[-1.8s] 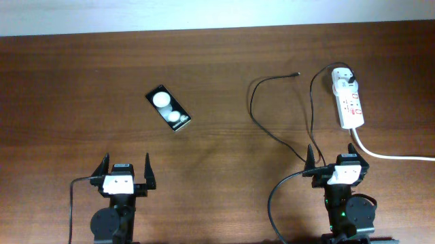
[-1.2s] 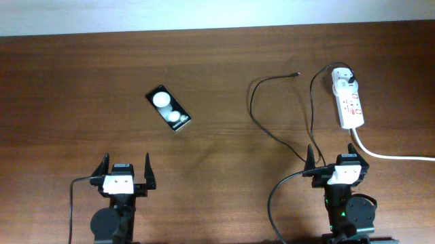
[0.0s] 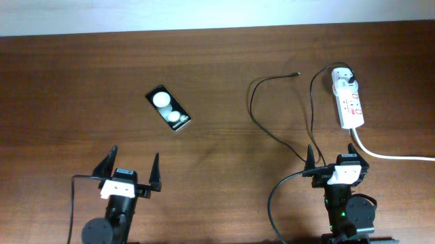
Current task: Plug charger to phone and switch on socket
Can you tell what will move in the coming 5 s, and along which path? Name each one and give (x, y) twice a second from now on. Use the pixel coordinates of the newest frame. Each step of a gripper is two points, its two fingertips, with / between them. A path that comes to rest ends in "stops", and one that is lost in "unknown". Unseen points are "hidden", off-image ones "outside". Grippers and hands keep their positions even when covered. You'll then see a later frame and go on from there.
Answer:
robot's left gripper: (118, 146)/(157, 153) (110, 144)/(153, 152) (101, 125)/(145, 131) (115, 119)/(155, 128) (118, 108)/(156, 114) (109, 92)/(147, 89) (102, 100)/(138, 87) (132, 64)/(165, 50) (143, 82)/(173, 67) (143, 64)/(170, 42) (151, 102)/(176, 86)

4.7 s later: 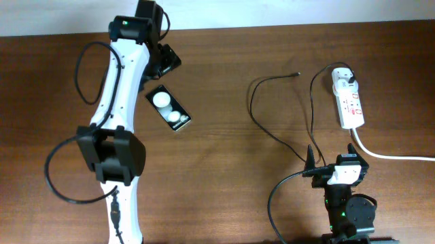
black smartphone: (168, 108) (168, 108) (168, 108) (168, 108) (167, 108) (169, 108) (170, 108) (173, 101) (174, 89) (165, 116) (142, 151)
robot's left gripper: (145, 85)/(172, 66) (155, 110)/(180, 95) (159, 113)/(182, 98) (155, 116)/(179, 102) (162, 114)/(185, 100) (162, 115)/(183, 101) (163, 117)/(181, 105) (168, 116)/(186, 104) (165, 73)/(187, 61) (149, 111)/(176, 104) (138, 157)/(161, 144)

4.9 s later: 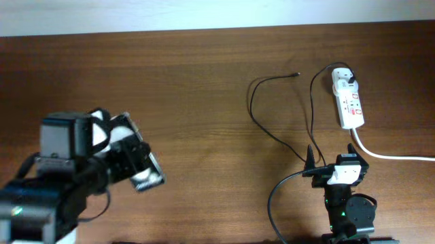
black smartphone: (136, 153) (167, 144) (186, 137) (188, 135) (189, 132) (193, 130) (198, 130) (203, 129) (206, 130) (208, 132) (211, 134)
robot's left gripper: (120, 160)/(147, 147) (175, 149)/(191, 133) (180, 145)/(193, 127) (181, 140)/(194, 121) (182, 142)/(191, 119) (187, 144)/(196, 121) (187, 142)/(197, 119) (187, 138)/(204, 115) (150, 187)/(171, 157) (192, 144)/(201, 116) (198, 134)/(201, 121)
robot's right gripper: (311, 146)/(348, 145) (311, 146)/(348, 145) (276, 167)/(279, 168) (273, 157)/(282, 158) (196, 146)/(211, 141) (192, 136)/(202, 133) (196, 138)/(198, 137) (210, 129)/(211, 129) (213, 136)/(213, 137) stops

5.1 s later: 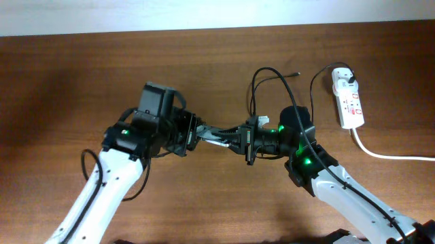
black smartphone: (211, 134) (206, 120) (195, 133) (190, 143) (190, 144) (190, 144) (190, 145) (195, 138) (210, 112) (209, 112) (201, 110)
black charger cable: (298, 113) (298, 113) (298, 113) (298, 113) (298, 113) (298, 116) (300, 123) (305, 132) (298, 153) stops
robot's left gripper: (200, 134)/(203, 122) (208, 120)/(208, 120) (185, 118)/(185, 118) (198, 133)/(198, 133) (196, 133)/(197, 133) (196, 133)/(196, 133) (196, 134)/(196, 134) (207, 125)/(207, 125) (216, 95)/(217, 95) (217, 99)/(217, 99) (207, 96)/(207, 96)
robot's right gripper: (213, 136)/(213, 136) (215, 124)/(215, 140) (229, 144)/(252, 155) (264, 115)/(293, 122) (277, 68)/(295, 81) (275, 83)/(279, 85) (259, 106)/(266, 106) (280, 109)/(281, 109) (236, 182)/(237, 182) (233, 174)/(233, 174) (233, 175)/(234, 174)

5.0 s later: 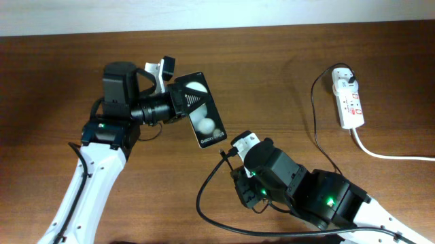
black smartphone: (200, 110) (201, 112) (200, 112) (200, 112) (199, 114) (200, 117) (196, 119) (218, 123) (242, 125) (225, 136) (222, 136)
black charger cable: (296, 155) (294, 153) (294, 153) (293, 154) (291, 154) (288, 155) (285, 155) (289, 155) (295, 152) (289, 159) (287, 159)
robot's left gripper: (207, 96)/(207, 96) (207, 98)/(207, 98) (207, 99)/(208, 99) (207, 99)/(207, 99) (206, 100)/(206, 100) (209, 105)/(209, 105) (207, 106)/(207, 106) (224, 111)/(224, 111) (250, 115)/(250, 115) (228, 131)/(232, 129) (219, 130)/(243, 122)
robot's right gripper: (233, 175)/(234, 174) (228, 171)/(229, 171) (226, 173)/(227, 172) (226, 173)/(226, 172) (219, 172)/(220, 172) (215, 173)/(222, 167) (209, 169)/(209, 169) (245, 194)/(271, 167) (269, 204)/(300, 177) stops

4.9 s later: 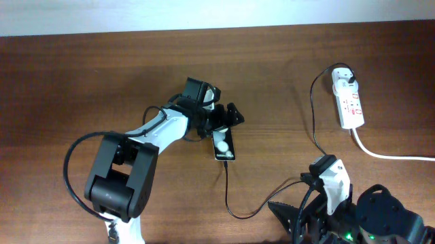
robot's left gripper: (221, 129)/(244, 120) (214, 130)/(238, 123) (207, 129)/(233, 122) (170, 144)/(199, 138) (123, 152)/(161, 142) (73, 204)/(109, 182) outside/(113, 238) outside stops
robot's right gripper: (269, 204)/(300, 177) (269, 204)/(300, 177) (269, 204)/(300, 177) (269, 204)/(300, 177) (269, 203)/(300, 176) (269, 203)/(300, 176) (266, 200)/(296, 172) (264, 159)/(267, 157) (335, 121)/(335, 121) (359, 96)/(359, 96) (359, 93)/(359, 93)

